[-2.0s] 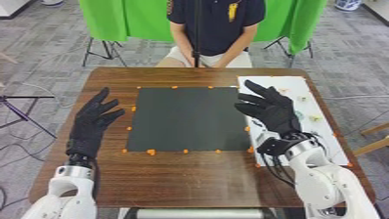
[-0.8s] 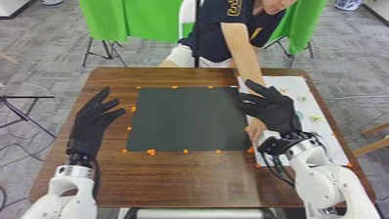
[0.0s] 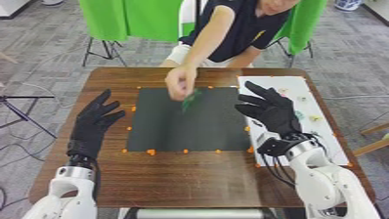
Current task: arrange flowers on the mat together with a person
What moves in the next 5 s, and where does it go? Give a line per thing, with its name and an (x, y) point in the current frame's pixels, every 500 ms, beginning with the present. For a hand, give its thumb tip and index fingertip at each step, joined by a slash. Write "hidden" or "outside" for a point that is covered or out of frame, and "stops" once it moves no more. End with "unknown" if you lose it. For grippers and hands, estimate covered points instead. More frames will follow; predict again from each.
green leafy sprig: (190, 99) (155, 134) stops
light green thin-stemmed sprig: (318, 145) (318, 145) (318, 145) hidden hidden hidden (318, 145) (318, 144) (317, 143) (271, 120) (205, 119)
left black-gloved robot hand: (124, 113)/(119, 103) (124, 113)/(118, 103) (124, 112)/(118, 102) (122, 112)/(116, 102) (121, 111)/(115, 102) (120, 112)/(114, 102) (119, 112)/(113, 102) (119, 111)/(112, 101) stops
right black-gloved robot hand: (236, 107)/(238, 97) (236, 107)/(238, 97) (240, 106)/(242, 96) (261, 106)/(262, 94) (282, 111)/(283, 100) (303, 125)/(308, 117) (325, 139)/(332, 134) (325, 142)/(332, 137) (326, 144)/(332, 140) (279, 121)/(284, 118) (214, 117)/(218, 113)
human hand on the left: (188, 94)/(183, 99) (156, 129)/(150, 132) (160, 122)/(149, 124) (189, 86)/(183, 90) (207, 65)/(204, 69) (208, 64)/(206, 69) stops

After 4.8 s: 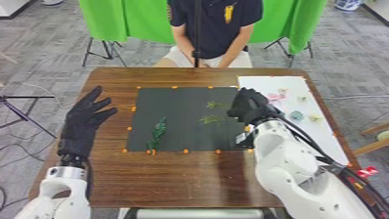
light green thin-stemmed sprig: (219, 114) (184, 127) (181, 132) (175, 135) (180, 137) (183, 137) stops
dark green forked sprig: hidden (253, 111) (253, 111) (253, 111) (253, 111) hidden (253, 111) (253, 111) (253, 111) (237, 119) (219, 131)
right black-gloved robot hand: (229, 114)/(233, 109) (191, 122)/(194, 118) (184, 127)/(187, 123) (177, 132)/(180, 127) (170, 128)/(177, 118) (195, 102)/(189, 88) (227, 99)/(224, 88) (243, 107)/(246, 97) (247, 112)/(250, 102) stops
human hand on the left: (209, 64)/(208, 69) (209, 64)/(208, 69) (209, 64)/(208, 69) (209, 64)/(208, 69) (209, 64)/(208, 69) (209, 64)/(208, 69) (209, 64)/(208, 69) (213, 61)/(211, 66) (236, 81)/(232, 88) (233, 111)/(227, 115) (219, 126)/(209, 128)

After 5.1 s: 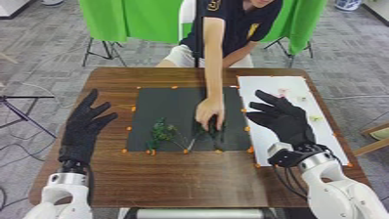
dark blue flower: hidden hidden (279, 115) (279, 115) (279, 115) hidden hidden hidden (138, 131) (139, 137) (140, 142)
left black-gloved robot hand: (116, 115)/(109, 105) (117, 116)/(110, 105) (117, 114)/(111, 103) (117, 113)/(111, 102) (118, 113)/(111, 102) (119, 113)/(112, 102) (120, 106)/(113, 95) (123, 98)/(115, 87) (126, 91)/(119, 80) (133, 85)/(126, 73) (132, 85)/(126, 74)
right black-gloved robot hand: (247, 114)/(250, 105) (252, 117)/(253, 108) (285, 118)/(281, 109) (277, 114)/(280, 104) (276, 119)/(278, 110) (274, 119)/(277, 113) (229, 122)/(230, 116) (172, 127)/(171, 120) (140, 132)/(136, 123) (142, 137)/(139, 128) (139, 135)/(136, 122)
human hand on the left: (219, 128)/(207, 130) (241, 50)/(239, 57) (207, 64)/(205, 69) stops

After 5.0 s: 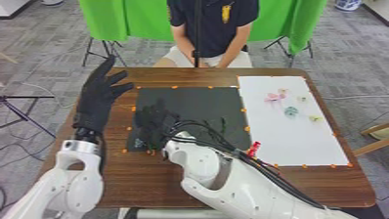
light blue flower: (291, 111) (291, 111) (291, 111) hidden (263, 80) (183, 105) (161, 114) stops
left black-gloved robot hand: (132, 85)/(126, 74) (110, 101)/(102, 90) (107, 109)/(100, 99) (109, 113)/(101, 102) (109, 113)/(101, 103) stops
right black-gloved robot hand: (139, 135)/(136, 122) (170, 100)/(168, 88) (248, 96)/(248, 87) (256, 114)/(257, 105) (255, 117)/(258, 107) (256, 117)/(259, 107) (255, 117)/(259, 107) (259, 116)/(262, 107) (295, 117)/(294, 108) (316, 110)/(319, 102) (312, 114)/(319, 106)
human hand on the left: (207, 64)/(205, 69) (210, 64)/(207, 69) (232, 48)/(228, 55) (277, 88)/(281, 95) (269, 79)/(265, 85) (185, 100)/(180, 104) (183, 86)/(177, 95) (200, 67)/(196, 75) (208, 63)/(205, 68) stops

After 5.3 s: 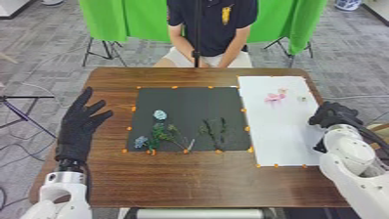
yellow flower: hidden hidden hidden (186, 109) (166, 125) (165, 128) (165, 131) (168, 136) stops
pink lily: (275, 97) (275, 97) (275, 97) (275, 97) (275, 97) (275, 97) (275, 97) (275, 97) (275, 97) (275, 97) (244, 103)
left black-gloved robot hand: (112, 113)/(105, 102) (112, 113)/(104, 102) (108, 114)/(100, 104) (105, 114)/(96, 104) (105, 112)/(97, 102) (107, 111)/(99, 101) (108, 111)/(100, 100) (108, 114)/(100, 103) (107, 116)/(99, 106) stops
right black-gloved robot hand: (309, 122)/(315, 114) (315, 118)/(320, 113) (256, 106)/(258, 100) (187, 112)/(185, 104) (167, 127)/(163, 119) (167, 130)/(162, 121) (166, 132)/(160, 122) (163, 130)/(155, 116) (176, 100)/(175, 90) (247, 97)/(247, 86) (249, 104)/(250, 94)
human hand on the left: (207, 64)/(205, 69) (207, 64)/(205, 69) (207, 64)/(205, 69) (207, 64)/(205, 69) (207, 64)/(205, 69) (207, 64)/(205, 69) (207, 64)/(205, 69) (207, 64)/(205, 69) (207, 64)/(205, 69) (212, 59)/(209, 64) (206, 77)/(202, 82)

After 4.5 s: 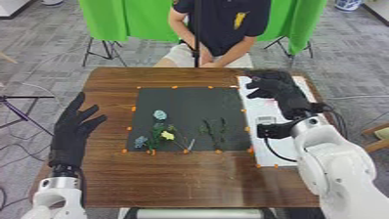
pink lily: (275, 97) (244, 103) (213, 110) (193, 118) (190, 128) stops
left black-gloved robot hand: (106, 117)/(97, 108) (106, 118)/(98, 108) (107, 119)/(99, 109) (107, 120)/(99, 110) (108, 121)/(99, 110) (108, 121)/(100, 111) (109, 121)/(101, 111) (110, 118)/(102, 108) (111, 114)/(103, 104) (113, 111)/(105, 100) (114, 110)/(106, 100)
right black-gloved robot hand: (247, 97)/(247, 86) (249, 104)/(250, 94) (252, 111)/(254, 101) (252, 116)/(255, 106) (251, 116)/(254, 106) (262, 113)/(263, 104) (303, 105)/(300, 98) (306, 92)/(311, 80) (302, 95)/(306, 86) (300, 103)/(303, 96) (303, 105)/(305, 99)
human hand on the left: (212, 59)/(209, 64) (206, 77)/(202, 82) (200, 96)/(196, 99) (206, 96)/(201, 101) (218, 72)/(214, 82) (193, 65)/(191, 69) (197, 65)/(195, 69) stops

